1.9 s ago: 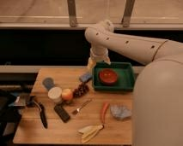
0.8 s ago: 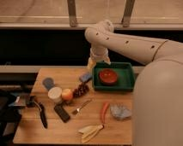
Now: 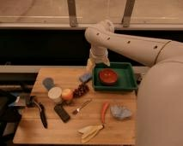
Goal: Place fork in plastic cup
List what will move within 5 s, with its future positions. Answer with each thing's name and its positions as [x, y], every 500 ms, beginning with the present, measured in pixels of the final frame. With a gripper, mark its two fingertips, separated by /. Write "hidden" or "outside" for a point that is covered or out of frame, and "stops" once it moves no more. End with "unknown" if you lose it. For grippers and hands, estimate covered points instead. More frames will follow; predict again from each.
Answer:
metal fork: [81, 107] [81, 107] [81, 107] [81, 107] [81, 107] [81, 107] [81, 107] [81, 107] [81, 107] [83, 106] [87, 102]
robot's right gripper: [91, 71]/[109, 65] [86, 81]/[104, 75] [84, 91]/[102, 85] [84, 91]/[102, 86] [84, 98]/[101, 93] [82, 101]/[100, 100] [80, 104]/[98, 104] [74, 108]/[92, 106] [80, 108]/[90, 107] [84, 106]/[85, 106] [88, 103]/[89, 103]

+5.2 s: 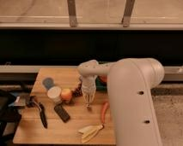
metal fork: [88, 100] [91, 89] [86, 79] [75, 71] [67, 71] [65, 70] [55, 70] [50, 70] [46, 68] stops
robot's right gripper: [90, 101]/[91, 101] [94, 90]/[95, 90] [90, 78]/[91, 78] [78, 70]/[79, 69] [69, 69]/[70, 69] [68, 70]/[69, 70] [58, 70]/[59, 70] [53, 71]/[54, 70] [49, 69]/[50, 69] stops

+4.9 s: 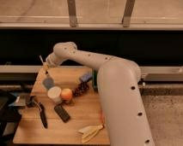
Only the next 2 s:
metal fork: [45, 67] [46, 70] [46, 72] [47, 73] [48, 74]
robot's right gripper: [48, 67]/[49, 67] [49, 71]/[50, 70] [49, 72]/[50, 72] [48, 74]/[52, 73] [46, 76]/[57, 73]

